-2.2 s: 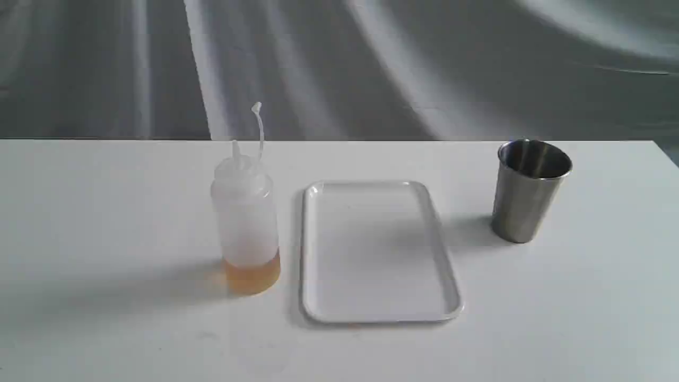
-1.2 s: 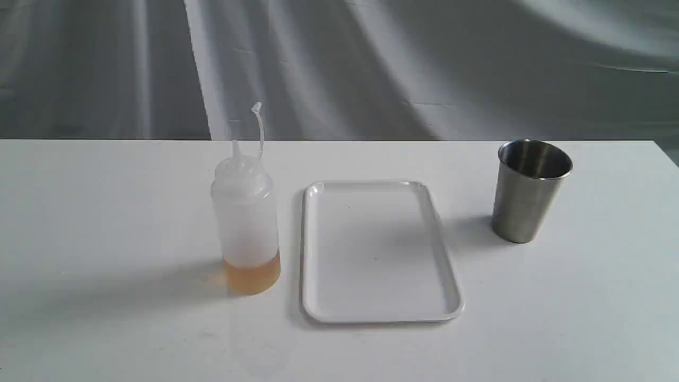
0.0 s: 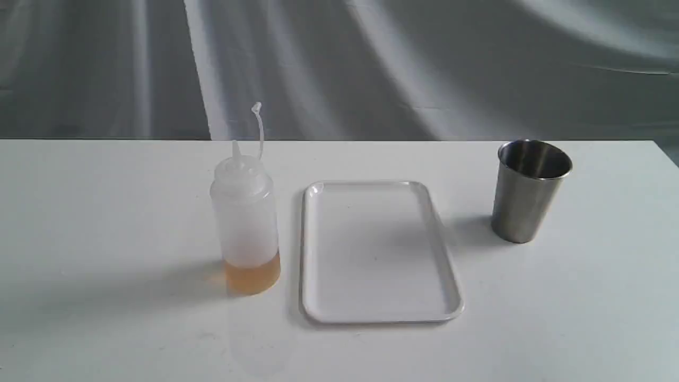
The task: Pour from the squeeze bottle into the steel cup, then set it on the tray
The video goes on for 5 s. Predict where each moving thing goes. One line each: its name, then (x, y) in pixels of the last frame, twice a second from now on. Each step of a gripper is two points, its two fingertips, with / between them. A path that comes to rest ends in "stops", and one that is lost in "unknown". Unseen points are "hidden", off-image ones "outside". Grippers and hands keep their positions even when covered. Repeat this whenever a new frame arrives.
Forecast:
translucent squeeze bottle with amber liquid: (246, 222) (246, 222) (246, 222) (246, 222) (246, 222) (246, 222) (246, 222) (246, 222) (249, 222) (252, 223) (301, 202)
robot's right gripper: outside (576, 130)/(576, 130) (329, 210)/(329, 210) (265, 244)/(265, 244) (259, 251)/(271, 243) (232, 289)/(301, 244) (209, 265)/(277, 220) (210, 240)/(275, 202) (210, 235)/(274, 198) (221, 229)/(266, 204) (222, 197)/(270, 168)

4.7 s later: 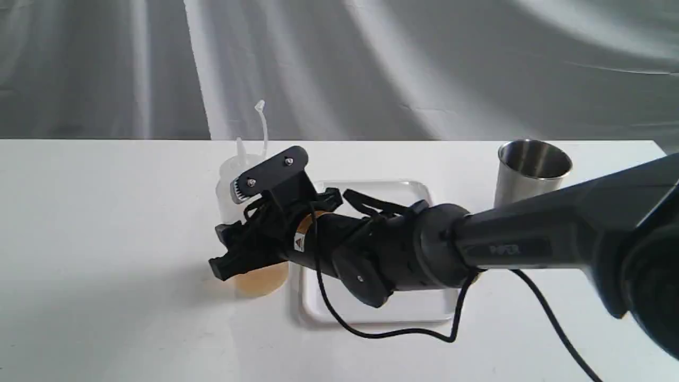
translucent squeeze bottle with amber liquid: (254, 223) (333, 189) (412, 155) (577, 191) (677, 199) (677, 166) (671, 144) (660, 136) (650, 130) (641, 132) (640, 133)
robot's right gripper: (224, 232)/(269, 205) (224, 175)/(273, 146) (371, 165)/(426, 143) (610, 190)/outside (654, 225)/outside (677, 175)/outside (650, 143)/outside (640, 140)/(672, 86) (662, 139)/outside (652, 146)/(667, 89) (660, 144)/(675, 87)

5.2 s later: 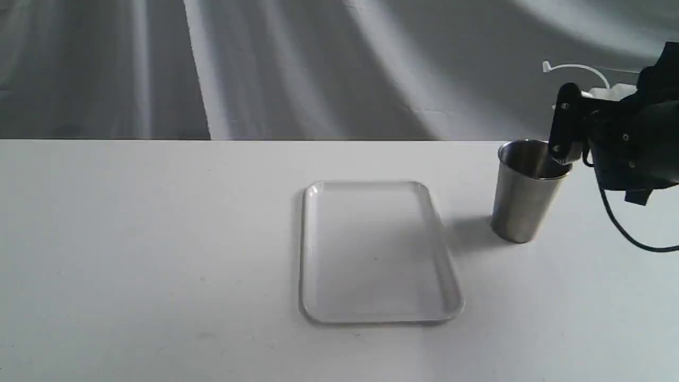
translucent squeeze bottle with amber liquid: (640, 133) (637, 129) (636, 128) (637, 127) (637, 126) (637, 127) (639, 129) (641, 133) (648, 136) (640, 147) (597, 110)
robot's right gripper: (659, 143)/(675, 86) (661, 142)/(666, 85) (678, 140)/(668, 83) outside/(668, 83) outside/(668, 83) outside/(668, 83) outside/(674, 82) (669, 139)/outside (657, 146)/outside (617, 155)/(674, 122) (642, 71)/outside

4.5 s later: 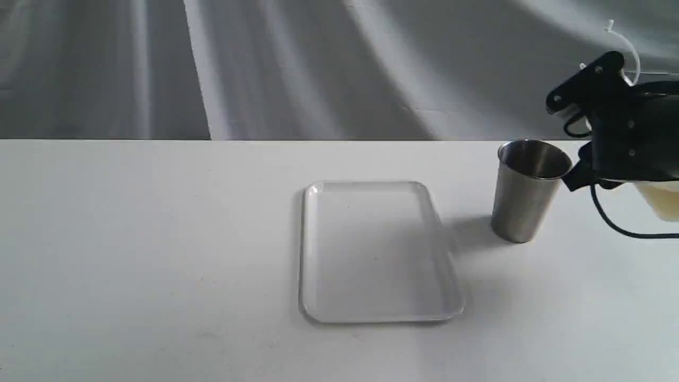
translucent squeeze bottle with amber liquid: (640, 147) (597, 110) (554, 73) (511, 35) (453, 83) (394, 131) (373, 162) (368, 183) (370, 192) (373, 197) (377, 202)
robot's right gripper: (617, 155)/(674, 122) (642, 71)/outside (594, 53)/(668, 26) (475, 30)/(536, 4) (384, 89)/(435, 65) (354, 148)/(399, 124) (343, 176)/(385, 153) (341, 196)/(381, 175) (344, 201)/(384, 179) (348, 208)/(388, 185) (348, 208)/(388, 185)

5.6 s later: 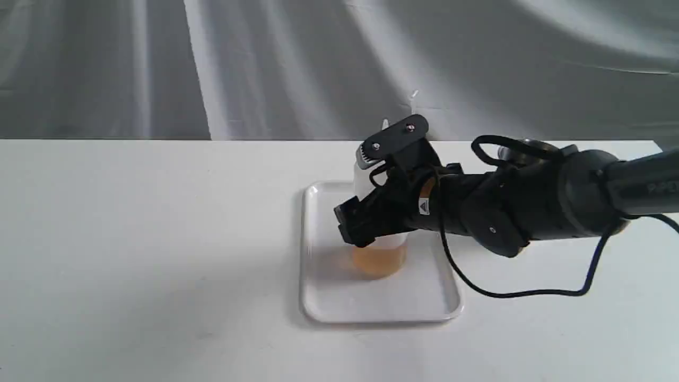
robot's right gripper: (342, 213)/(396, 183) (352, 189)/(409, 158) (388, 183)/(455, 144) (453, 176)/(536, 135) (566, 213)/(640, 179) (618, 192)/(618, 192) (623, 195)/(623, 195) outside outside outside outside

